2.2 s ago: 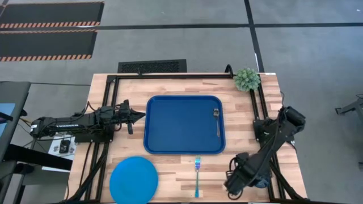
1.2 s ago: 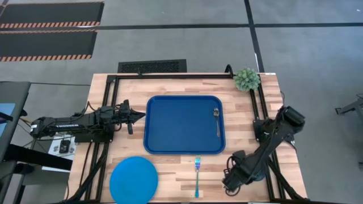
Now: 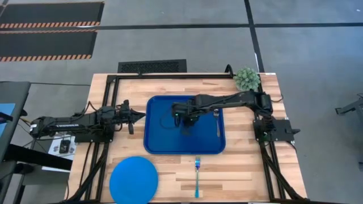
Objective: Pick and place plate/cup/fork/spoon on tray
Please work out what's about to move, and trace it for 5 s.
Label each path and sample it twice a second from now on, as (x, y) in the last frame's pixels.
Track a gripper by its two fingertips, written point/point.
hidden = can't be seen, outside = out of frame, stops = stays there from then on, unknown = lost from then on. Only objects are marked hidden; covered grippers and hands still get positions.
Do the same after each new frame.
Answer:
translucent blue cup: (187, 116) (186, 115) (185, 115) (185, 114) (185, 114) (185, 114) (185, 114) (185, 114) (185, 114) (184, 113) (176, 105)
robot's left gripper: (145, 114)/(145, 114) (146, 114)/(146, 114) (146, 114)/(146, 114) (146, 114)/(146, 114) (147, 118)/(147, 118) (147, 115)/(147, 115) (155, 116)/(155, 116) (168, 118)/(168, 120) (183, 115)/(182, 122) (184, 115)/(183, 119) (177, 112)/(177, 112)
robot's right gripper: (187, 122)/(187, 121) (186, 121)/(186, 120) (184, 122)/(184, 119) (183, 121)/(183, 118) (189, 116)/(189, 116) (199, 115)/(199, 115) (202, 117)/(202, 117) stops

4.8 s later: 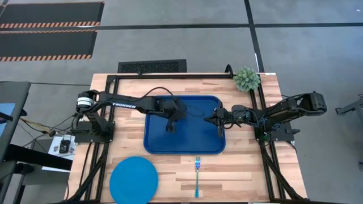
translucent blue cup: (182, 112) (168, 100) (159, 97) (157, 98) stops
robot's left gripper: (181, 116)/(181, 117) (165, 105)/(165, 105) (162, 104)/(162, 104) (160, 102)/(160, 102) (160, 102)/(160, 102) (159, 101)/(161, 104) (155, 95)/(157, 99) (151, 111)/(152, 116) (139, 146)/(139, 147) (130, 152)/(130, 152) (130, 152)/(131, 154)

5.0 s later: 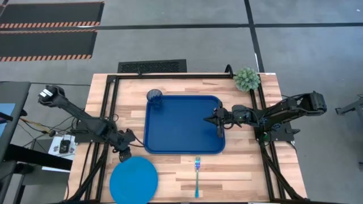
round blue plate: (134, 181) (134, 181) (135, 181) (137, 184) (149, 177) (166, 154) (172, 134) (174, 127) (174, 125) (175, 125) (177, 124)
robot's left gripper: (130, 152)/(131, 154) (131, 154)/(132, 159) (132, 158)/(132, 162) (134, 165)/(134, 166) (142, 159)/(142, 159) (152, 143)/(152, 143) (155, 130)/(155, 130) (156, 127)/(156, 127) (155, 126)/(156, 126) (158, 126)/(158, 126) (158, 123)/(159, 123)

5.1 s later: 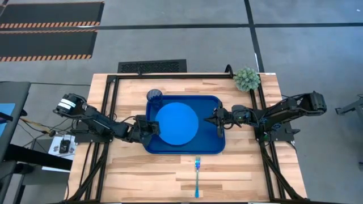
robot's left gripper: (158, 122)/(159, 122) (158, 121)/(159, 121) (158, 121)/(159, 121) (153, 128)/(153, 128) (145, 143)/(145, 143) (138, 153)/(138, 153) (139, 150)/(139, 150) (141, 143)/(141, 143) (144, 137)/(144, 137) (146, 132)/(146, 132) (148, 115)/(148, 115)
robot's right gripper: (203, 119)/(203, 119) (203, 119)/(203, 119) (203, 119)/(203, 119) (202, 120)/(202, 120) (200, 131)/(200, 131) (195, 153)/(195, 153) (192, 172)/(192, 171) (196, 176)/(199, 174) stops

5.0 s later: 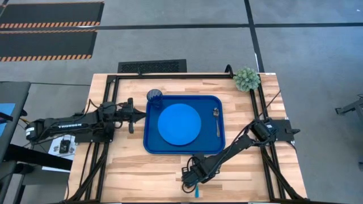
iridescent metal fork: (197, 177) (197, 177) (197, 177) (196, 177) (196, 177) (196, 177) (196, 177) (196, 177) (193, 173) (198, 150) (202, 131)
robot's left gripper: (148, 115)/(148, 115) (147, 117)/(147, 117) (141, 116)/(141, 116) (141, 121)/(141, 121) stops
robot's right gripper: (195, 173)/(200, 172) (196, 173)/(200, 173) (196, 173)/(200, 173) (194, 173)/(194, 173) (194, 176)/(199, 175) (194, 173)/(198, 172) (193, 175)/(196, 174) (194, 174)/(195, 174) (192, 169)/(192, 169) (194, 142)/(194, 142) (201, 127)/(202, 127)

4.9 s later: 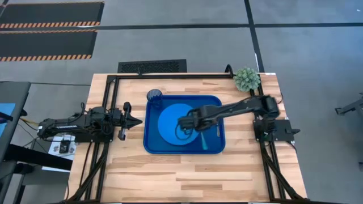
iridescent metal fork: (201, 132) (205, 126) (207, 123) stops
robot's right gripper: (201, 127)/(201, 127) (205, 120)/(206, 120) (207, 121)/(208, 121) (207, 120)/(207, 120) (207, 120)/(208, 119) (207, 119)/(208, 119) (207, 119)/(208, 119) (206, 119)/(208, 119) (206, 121)/(207, 121) stops

